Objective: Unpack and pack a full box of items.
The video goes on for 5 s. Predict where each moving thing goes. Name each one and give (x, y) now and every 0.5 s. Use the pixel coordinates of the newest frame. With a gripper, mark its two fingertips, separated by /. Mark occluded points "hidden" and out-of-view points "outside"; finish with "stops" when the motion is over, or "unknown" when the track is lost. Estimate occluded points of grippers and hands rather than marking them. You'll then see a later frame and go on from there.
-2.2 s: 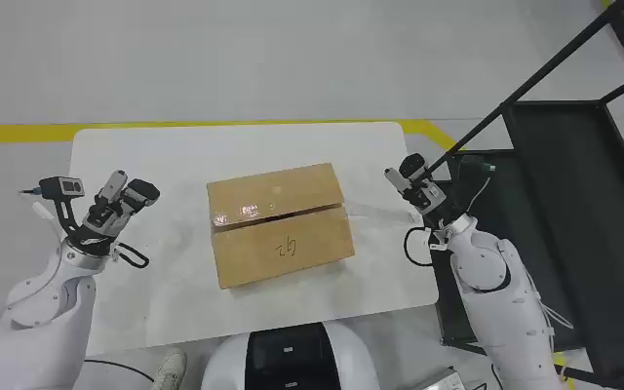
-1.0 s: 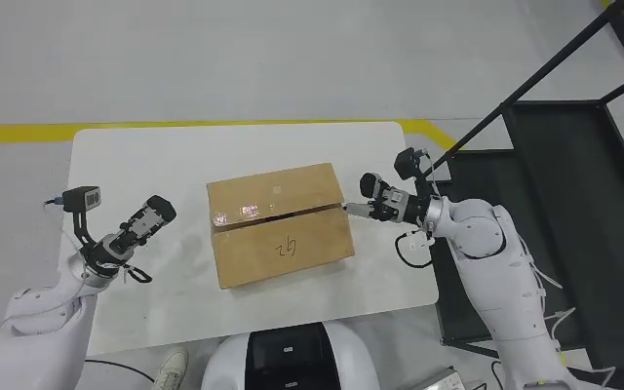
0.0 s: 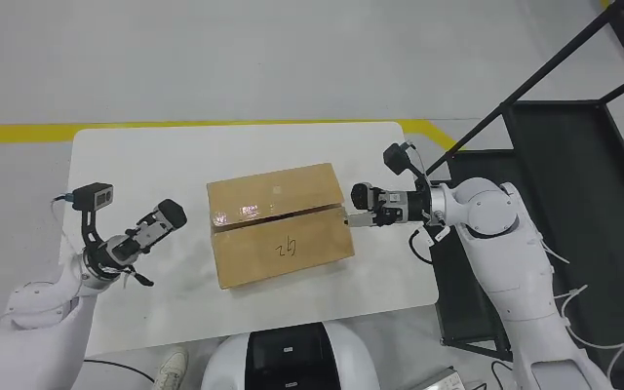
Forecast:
robot's left gripper: (184, 206)/(161, 229) (210, 210)/(201, 226) (226, 213)/(209, 225) (221, 178)/(181, 177) (231, 150)/(207, 131) (229, 149)/(226, 133) (224, 148)/(215, 133) (223, 152)/(209, 138) (226, 156)/(204, 143) stops
robot's right gripper: (348, 224)/(352, 195) (351, 229)/(351, 208) (360, 228)/(355, 211) (362, 235)/(356, 219) (361, 206)/(362, 196) (344, 212)/(345, 202) (352, 241)/(338, 230) (345, 304)/(337, 279) (347, 339)/(337, 304) stops

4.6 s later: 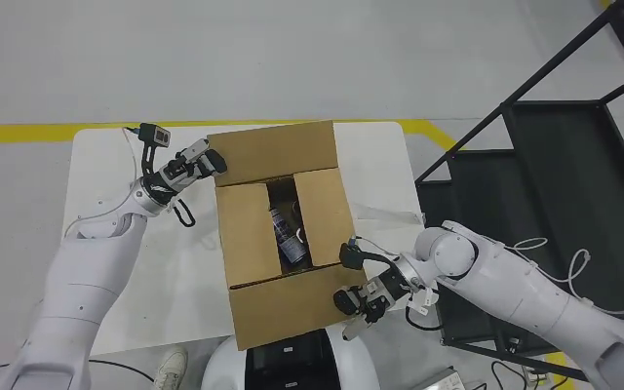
robot's left gripper: (226, 156)/(204, 143) (226, 156)/(204, 143) (226, 156)/(204, 143) (226, 156)/(204, 143) (226, 156)/(204, 143) (226, 156)/(204, 143) (219, 144)/(200, 131) (221, 143)/(227, 123) (228, 164)/(242, 145) (199, 139)/(178, 125) (188, 191)/(149, 181)
robot's right gripper: (347, 339)/(337, 304) (347, 339)/(337, 304) (337, 352)/(331, 313) (321, 341)/(325, 299) (311, 340)/(320, 297) (315, 368)/(315, 313) (342, 385)/(321, 327) (345, 383)/(324, 327) (342, 377)/(324, 325) (312, 321)/(313, 295) (265, 265)/(293, 264)

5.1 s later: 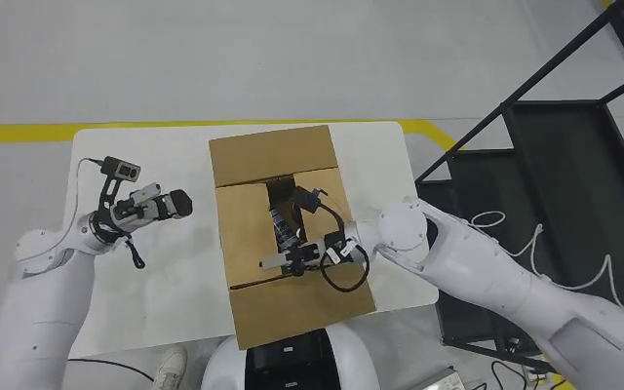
robot's left gripper: (194, 198)/(155, 187) (195, 200)/(158, 189) (195, 200)/(158, 189) (195, 200)/(158, 189) (195, 200)/(158, 189) (195, 200)/(158, 189) (195, 200)/(158, 189) (195, 200)/(158, 189) (195, 196)/(155, 186) (162, 171)/(89, 166) (186, 170)/(142, 151)
robot's right gripper: (261, 263)/(291, 263) (261, 263)/(291, 263) (258, 265)/(290, 264) (250, 245)/(289, 252) (243, 249)/(282, 253) (249, 243)/(274, 253) (250, 243)/(269, 252) (230, 253)/(253, 250) (198, 276)/(228, 264) (175, 294)/(212, 278) (160, 307)/(205, 287)

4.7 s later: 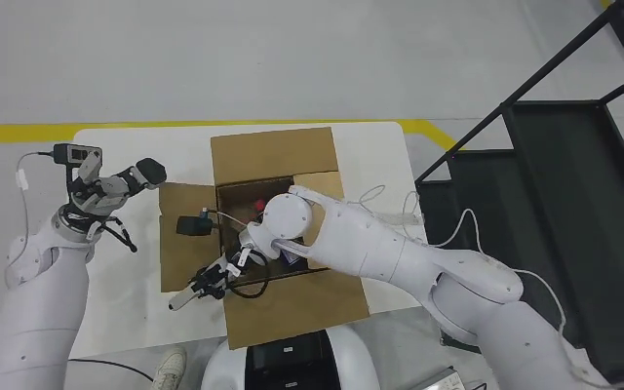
white tape roll: hidden hidden (305, 237) (305, 237) (306, 237) (308, 238) (308, 239) (308, 239) (307, 240) (304, 244) (300, 249)
robot's left gripper: (163, 163)/(92, 156) (187, 174)/(147, 153) (189, 184)/(153, 161) (194, 192)/(177, 168) (203, 194)/(194, 171) (213, 196)/(207, 173) (205, 189)/(175, 180) (257, 198)/(246, 195) (264, 203)/(282, 199) (250, 225)/(276, 216) (240, 230)/(270, 223)
robot's right gripper: (169, 306)/(211, 289) (166, 289)/(209, 272) (235, 281)/(263, 264) (250, 279)/(273, 265) (254, 275)/(276, 264) (255, 276)/(276, 266) (265, 264)/(284, 258) (303, 238)/(314, 244) (322, 239)/(327, 247) (311, 241)/(318, 248) (298, 250)/(310, 255)

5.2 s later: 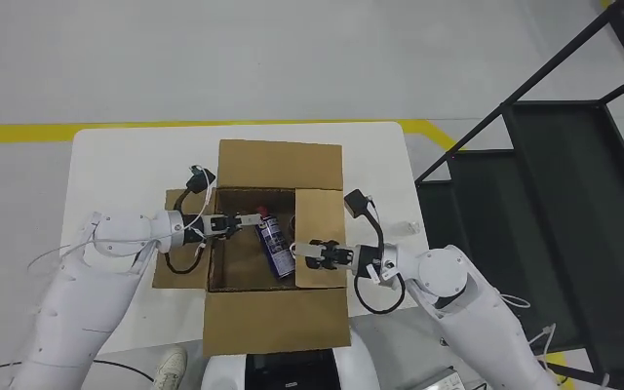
brown cardboard box: (278, 241) (272, 240) (266, 240) (266, 240) (264, 229) (263, 222) stops
blue spray can with red cap: (275, 243) (271, 243) (266, 243) (266, 243) (264, 235) (262, 230) stops
black tape roll: (299, 224) (296, 225) (293, 225) (293, 225) hidden hidden hidden hidden (287, 212) hidden hidden
white tape roll: (298, 251) (294, 252) (291, 253) (291, 253) hidden hidden hidden (286, 239) stops
robot's left gripper: (233, 226)/(262, 219) (218, 218)/(246, 209) (229, 210)/(245, 203) (270, 215)/(291, 209) (279, 204)/(306, 198) (264, 181)/(290, 172) (276, 199)/(303, 191) (304, 199)/(319, 190) (331, 206)/(342, 195) (335, 208)/(340, 192) (300, 200)/(298, 199)
robot's right gripper: (295, 247)/(307, 253) (295, 244)/(307, 251) (295, 243)/(306, 250) (324, 246)/(328, 251) (338, 253)/(337, 256) (333, 253)/(333, 256) (331, 254)/(332, 257) (323, 279)/(323, 268) (311, 305)/(312, 281) (315, 275)/(324, 267) (334, 247)/(349, 257)

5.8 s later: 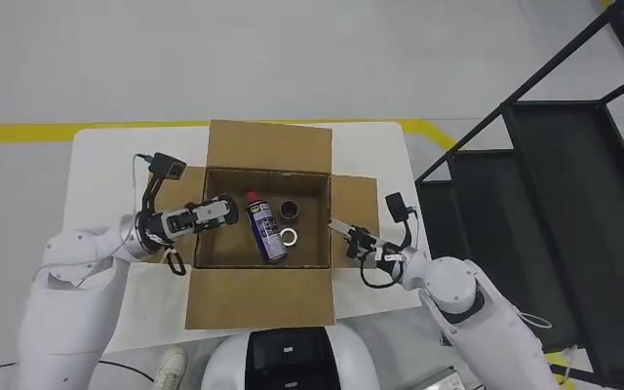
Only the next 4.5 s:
robot's left gripper: (241, 205)/(225, 208) (241, 213)/(221, 215) (243, 219)/(223, 221) (206, 186)/(185, 186) (131, 170)/(104, 161) (145, 137)/(131, 120) (162, 128)/(165, 102) (168, 149)/(176, 125) (159, 154)/(162, 130) (171, 172)/(140, 164)
robot's right gripper: (330, 220)/(351, 245) (313, 216)/(337, 241) (301, 209)/(327, 233) (268, 231)/(302, 239) (257, 241)/(291, 246) (259, 240)/(292, 246) (260, 241)/(293, 247) (259, 244)/(292, 250) (256, 246)/(289, 251) (246, 231)/(295, 232)

